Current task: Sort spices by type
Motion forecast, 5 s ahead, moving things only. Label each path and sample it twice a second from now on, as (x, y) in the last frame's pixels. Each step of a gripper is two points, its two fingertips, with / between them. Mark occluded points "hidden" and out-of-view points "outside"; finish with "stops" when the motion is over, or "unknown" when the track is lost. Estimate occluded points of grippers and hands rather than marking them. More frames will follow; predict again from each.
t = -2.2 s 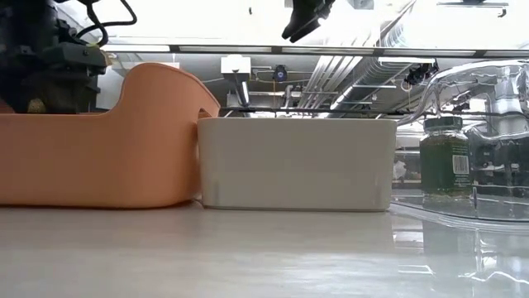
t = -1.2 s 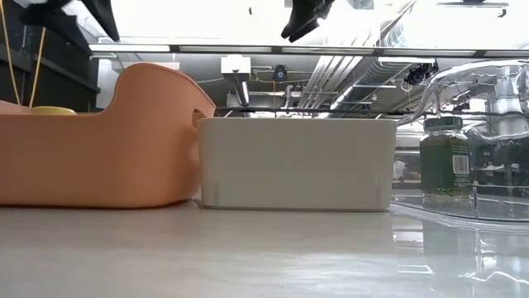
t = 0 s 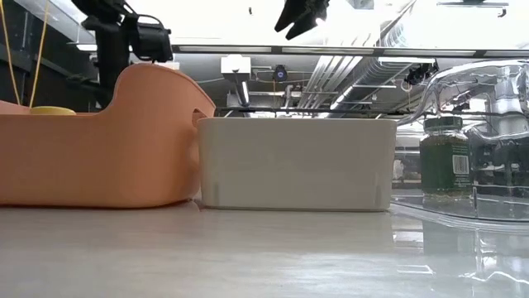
robot's left gripper: (116, 118)/(116, 118) (115, 130)/(115, 130) (119, 124)/(119, 124) (123, 129)/(123, 129) (121, 133)/(121, 133) (139, 133)/(139, 133) (212, 132)/(212, 132) (271, 112)/(271, 112) (218, 10)/(218, 10) outside outside
robot's right gripper: (276, 30)/(286, 38) (276, 30)/(286, 38) (275, 30)/(286, 38) (274, 30)/(285, 37) (275, 30)/(286, 38) (275, 30)/(286, 38) (275, 30)/(286, 38) (284, 36)/(291, 46) (269, 44)/(272, 59) (265, 128)/(265, 134) (267, 164)/(270, 165)

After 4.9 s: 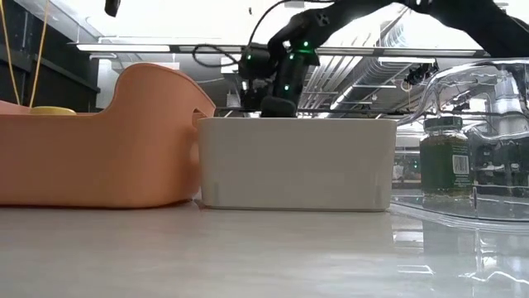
white-labelled spice jar: hidden hidden (336, 76) (343, 113) (350, 142) hidden hidden hidden hidden (295, 81) hidden
robot's left gripper: outside outside outside outside outside outside outside outside outside outside (230, 1)/outside
robot's right gripper: (266, 158)/(269, 161) (276, 152)/(276, 153) (318, 43)/(312, 59) (339, 124)/(337, 130) (353, 151)/(347, 153) (350, 136)/(338, 143) (311, 93)/(301, 108) (294, 157)/(280, 158) (301, 194)/(287, 189) (297, 130)/(292, 132) (282, 48)/(286, 57)

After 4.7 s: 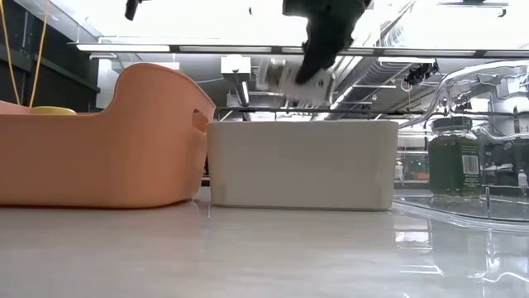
white-labelled spice jar: (295, 81) hidden hidden hidden hidden (237, 2) (246, 15) (256, 28) (266, 40) (282, 51) (298, 62)
robot's left gripper: outside (238, 2)/outside outside outside outside outside (268, 26)/(271, 19) (276, 24)/(278, 18) (278, 20)/(280, 13) (278, 20)/(280, 13) (248, 43)/(250, 30)
robot's right gripper: (298, 85)/(296, 90) (273, 19)/(278, 32) outside outside outside outside outside/(275, 8) (270, 6)/(278, 23) (269, 12)/(278, 27) (270, 12)/(275, 23) (290, 27)/(295, 34)

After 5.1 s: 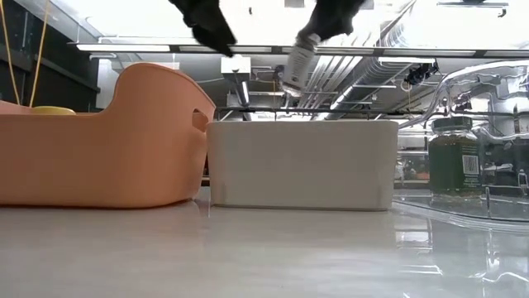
white-labelled spice jar: (301, 65) (314, 95) (327, 125) (340, 155) stops
robot's left gripper: (231, 47)/(234, 33) (188, 12)/outside (179, 17)/outside (179, 16)/outside (176, 22)/outside (155, 101)/(163, 100) (114, 110)/(114, 110) (98, 121)/(98, 121) (103, 124)/(103, 124) (103, 133)/(103, 133) (102, 133)/(102, 133)
robot's right gripper: (300, 36)/(304, 44) (326, 62)/(330, 77) (334, 117)/(340, 124) (337, 129)/(344, 136) (349, 87)/(356, 107) (310, 47)/(326, 69) (305, 51)/(321, 70) (305, 50)/(320, 70) (303, 47)/(318, 68) stops

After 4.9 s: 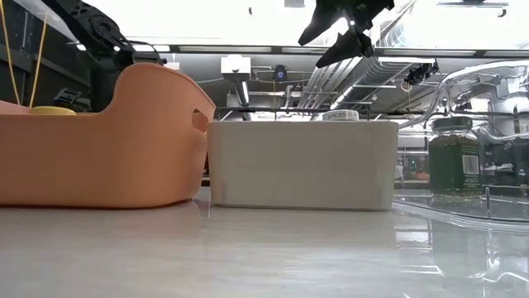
green-labelled spice jar: hidden hidden hidden hidden hidden hidden hidden hidden hidden (388, 65) (406, 104)
robot's left gripper: (101, 133)/(101, 133) (121, 133)/(121, 133) (168, 128)/(168, 128) (247, 130)/(247, 130) (308, 105)/(308, 105) (255, 39)/(255, 39) outside outside outside outside outside
robot's right gripper: (300, 44)/(316, 66) (300, 45)/(316, 66) (296, 45)/(313, 65) (296, 46)/(313, 65) (307, 30)/(321, 49) (323, 71)/(327, 85) (322, 126)/(314, 126) (318, 160)/(310, 154) (315, 153)/(312, 152) (360, 77)/(361, 85) (423, 87)/(414, 98)

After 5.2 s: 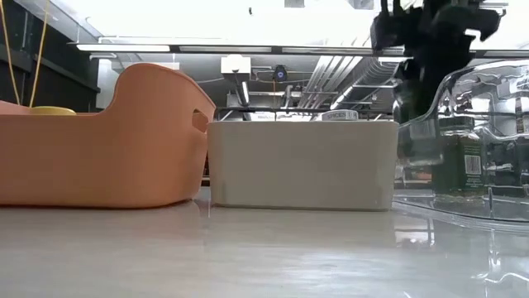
green-labelled spice jar: (456, 160) (461, 160) (463, 160) (464, 160) (465, 160) (465, 160) (470, 160) stops
green-labelled spice jar: (417, 128) (423, 143) (425, 151) (424, 155) (422, 159) (422, 159) (428, 159) stops
robot's left gripper: outside outside outside outside outside outside outside outside (161, 57)/(161, 57) (149, 112)/(149, 112) (146, 130)/(146, 130)
robot's right gripper: (418, 114)/(409, 119) (425, 131)/(413, 131) (424, 149)/(414, 147) (436, 146)/(419, 145) (418, 97)/(403, 102) (394, 134)/(394, 134) (397, 151)/(397, 151) (372, 111)/(372, 111) (333, 82)/(333, 82) (331, 83)/(331, 83) (327, 81)/(327, 81)

